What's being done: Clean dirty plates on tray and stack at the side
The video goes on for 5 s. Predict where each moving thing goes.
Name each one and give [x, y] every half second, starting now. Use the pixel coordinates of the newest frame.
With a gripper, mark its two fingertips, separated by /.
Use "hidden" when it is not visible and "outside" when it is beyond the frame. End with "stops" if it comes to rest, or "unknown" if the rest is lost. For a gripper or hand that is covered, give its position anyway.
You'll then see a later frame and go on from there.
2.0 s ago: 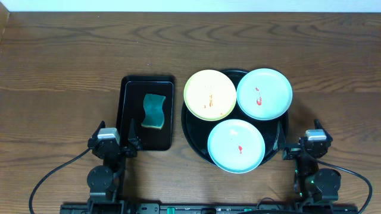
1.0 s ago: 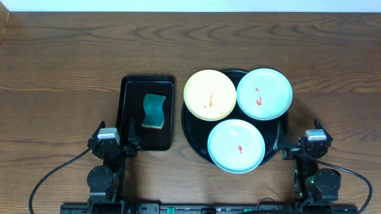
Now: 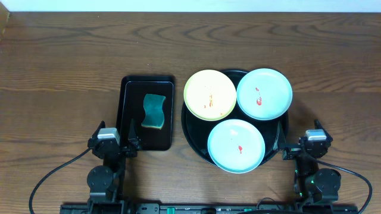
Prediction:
robot's left gripper: [106, 122]/[133, 121] [106, 122]/[133, 121] [106, 122]/[133, 121] [110, 131]/[135, 128] [105, 130]/[132, 124] [110, 129]/[137, 123] [116, 107]/[141, 102] [142, 102]/[164, 102] [142, 107]/[161, 108] [145, 108]/[161, 108] [147, 108]/[161, 108]
robot's right gripper: [280, 123]/[313, 121] [279, 123]/[313, 121] [280, 122]/[314, 120] [282, 122]/[316, 121] [281, 118]/[314, 116] [266, 111]/[296, 108] [260, 116]/[284, 115] [254, 120]/[277, 119] stops

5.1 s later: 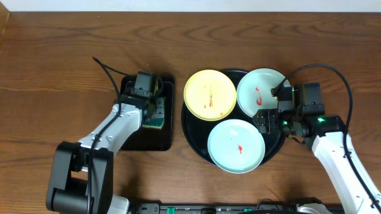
green and yellow sponge: [154, 111] [154, 111] [153, 113] [151, 114] [151, 108] [158, 111] [162, 110] [164, 110] [163, 109] [161, 107] [159, 96]
black rectangular tray: [145, 113] [145, 113] [145, 113] [145, 113] [146, 112] [148, 111] [151, 110] stops
light blue plate: [236, 146] [236, 146] [236, 146] [236, 146] [236, 146] [236, 146] [236, 146] [236, 146] [234, 144] [232, 142] [232, 140]
robot's left gripper: [147, 109]/[161, 109] [148, 111]/[160, 111] [153, 112]/[155, 111] [150, 113]/[151, 113] [151, 107]/[152, 107] [158, 110]/[160, 110] [161, 109]/[163, 109] [165, 110]/[166, 110] [162, 105]/[163, 105] [160, 106]/[161, 105] [164, 100]/[165, 100]
robot's right gripper: [254, 119]/[276, 117] [254, 119]/[276, 117] [254, 119]/[276, 117] [255, 119]/[277, 118] [255, 123]/[277, 123] [255, 124]/[276, 124] [255, 124]/[276, 124] [255, 124]/[276, 124] [253, 133]/[269, 133] [256, 136]/[256, 136] [255, 135]/[255, 135]

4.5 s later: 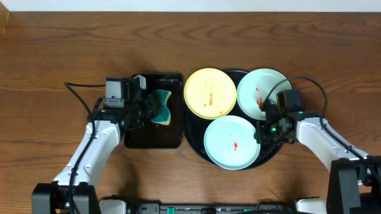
green and yellow sponge: [161, 107] [159, 96] [158, 84] [153, 80] [147, 76] [148, 79] [151, 82] [170, 96] [199, 112] [229, 127] [240, 132]
robot's left gripper: [160, 106]/[161, 105] [164, 100]/[165, 100] [156, 84]/[157, 84] [157, 81]/[158, 81] [145, 76]/[146, 76] [145, 78]/[146, 78] [145, 78]/[146, 78] [167, 99]/[168, 99] [178, 97]/[180, 97] [234, 121]/[235, 121] [232, 137]/[233, 137]

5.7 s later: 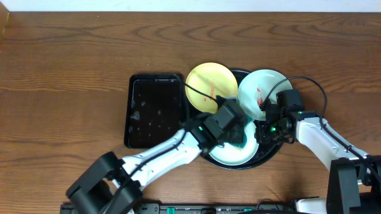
green and yellow sponge: [239, 131] [230, 133] [208, 123] [182, 115] [160, 109] [161, 111] stops
light blue plate: [231, 138] [231, 138] [230, 138] [230, 137] [230, 133] [238, 118] [244, 105] [240, 95] [244, 90] [246, 85] [282, 80]
robot's left gripper: [239, 130]/[240, 130] [233, 136]/[234, 136] [219, 125]/[220, 125] [172, 107]/[173, 107] [157, 108]/[159, 108] [159, 109]/[160, 109] stops
robot's right gripper: [256, 136]/[256, 136] [256, 136]/[256, 136] [254, 136]/[258, 136] [255, 136]/[255, 136] [259, 127]/[259, 127] [276, 112]/[276, 112] [268, 99]/[268, 99] [265, 93]/[265, 93] [268, 92]/[268, 92] [267, 91]/[267, 91] [311, 89]/[311, 89]

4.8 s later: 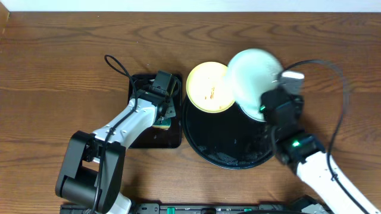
light blue plate: [255, 77] [323, 84] [330, 102] [322, 102] stops
light blue plate: [266, 96] [266, 96] [266, 96] [266, 96] [266, 96] [266, 96] [266, 96] [266, 96] [266, 96] [266, 95] [258, 104]
robot's right gripper: [284, 86]/[284, 86] [341, 108]/[341, 108] [345, 124]/[345, 124] [328, 100]/[338, 121] [305, 96]/[314, 107] [286, 98]/[299, 104] [290, 100]/[295, 102] [292, 99]/[294, 100] [292, 99]/[294, 100] [290, 101]/[291, 101] [286, 99]/[286, 99]

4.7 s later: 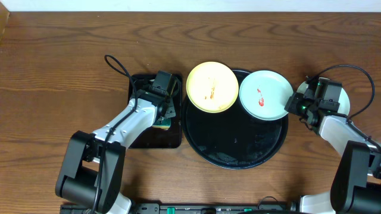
green and yellow sponge: [163, 112] [162, 111] [162, 105] [161, 100] [151, 90] [150, 90] [148, 89] [148, 89] [149, 89] [141, 86] [151, 91]
light blue plate: [266, 95] [253, 109] [238, 124] [235, 129] [240, 129] stops
robot's left gripper: [159, 112]/[161, 112] [159, 112]/[161, 112] [158, 103]/[160, 103] [157, 99]/[158, 98] [149, 89]/[150, 89] [145, 88]/[146, 88] [146, 88]/[147, 87] [146, 88]/[147, 87] [147, 88]/[147, 87] [140, 83]/[141, 82] [152, 91]/[154, 91]
robot's right gripper: [290, 99]/[290, 99] [282, 106]/[282, 106] [263, 122]/[263, 122] [261, 128]/[261, 128] [267, 132]/[267, 132] stops

